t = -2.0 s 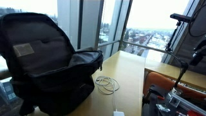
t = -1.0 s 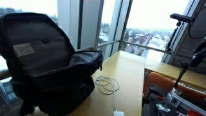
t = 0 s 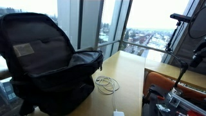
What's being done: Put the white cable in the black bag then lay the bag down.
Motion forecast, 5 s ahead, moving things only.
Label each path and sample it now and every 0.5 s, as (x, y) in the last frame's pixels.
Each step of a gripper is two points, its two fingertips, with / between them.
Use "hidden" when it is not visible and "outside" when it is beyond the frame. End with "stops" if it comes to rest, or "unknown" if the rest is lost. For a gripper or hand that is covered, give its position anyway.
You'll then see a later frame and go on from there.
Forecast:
gripper: (193, 67)/outside (193, 67)/outside (193, 67)/outside (193, 67)/outside (193, 67)/outside (193, 66)/outside (169, 62)/(182, 79) (140, 83)/(147, 102) (121, 94)/(123, 112) (118, 98)/(116, 114) (124, 107)/outside

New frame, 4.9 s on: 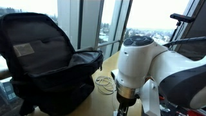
white cable with power adapter: (110, 95) (110, 95) (110, 95) (110, 95) (110, 95) (110, 96) (110, 96) (111, 95) (111, 93) (113, 80) (116, 60)
gripper: (125, 105)/outside (118, 105)/outside (119, 112)/outside (118, 114)/outside (118, 111)/outside (125, 113)/outside (125, 113)/outside (123, 112)/outside (122, 106)/outside (126, 71)/(120, 81) (135, 26)/(129, 30)

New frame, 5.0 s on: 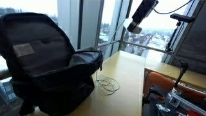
white cable with power adapter: (116, 60) (104, 53) (88, 60) (89, 69) (90, 75) (90, 75) (90, 75) (90, 75) (90, 75) (90, 74) (89, 73)
gripper: (135, 26)/(129, 30) (106, 7)/(95, 7) (71, 30)/(56, 34) (61, 30)/(44, 34) (75, 22)/(60, 25) (111, 36)/(103, 41) (128, 68)/(125, 77) (121, 83)/(118, 94) (111, 86)/(109, 97) (108, 83)/(105, 93) (106, 85)/(104, 90)

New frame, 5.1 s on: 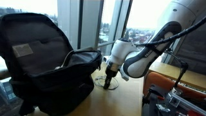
white cable with power adapter: (89, 73) (90, 73) (92, 68) (99, 55) (100, 39) (91, 29) (63, 39) (60, 47) (67, 63) stops
gripper: (106, 85)/(105, 89) (109, 85)/(109, 85) (114, 65)/(114, 65) (123, 32)/(123, 33) outside outside outside outside outside (100, 14)/(98, 20) (111, 23)/(118, 31)

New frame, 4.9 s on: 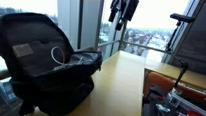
black backpack: (47, 66) (47, 66) (47, 66) (47, 66) (47, 66) (47, 66) (47, 65) (48, 64) (47, 63) (46, 61) (45, 56)
gripper: (111, 22)/(117, 29) (106, 29)/(118, 38) (94, 41)/(110, 52) (92, 52)/(109, 63) (93, 58)/(108, 68) (95, 61)/(101, 66) (93, 51)/(94, 52) (74, 29)/(75, 30) (60, 32)/(61, 33) (54, 22)/(55, 23) (54, 1)/(55, 2)

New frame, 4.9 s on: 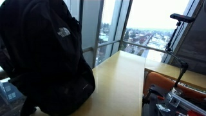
black backpack: (45, 56) (42, 56) (36, 59) (45, 65) (60, 67) (84, 71) (122, 75) (134, 77) (121, 71) (107, 66) (98, 59)
gripper: (54, 3)/(55, 4) outside outside outside outside (133, 1)/(132, 1) (180, 0)/(180, 0) (189, 1)/(189, 1) (140, 2)/(138, 1) (120, 7)/(119, 7) outside

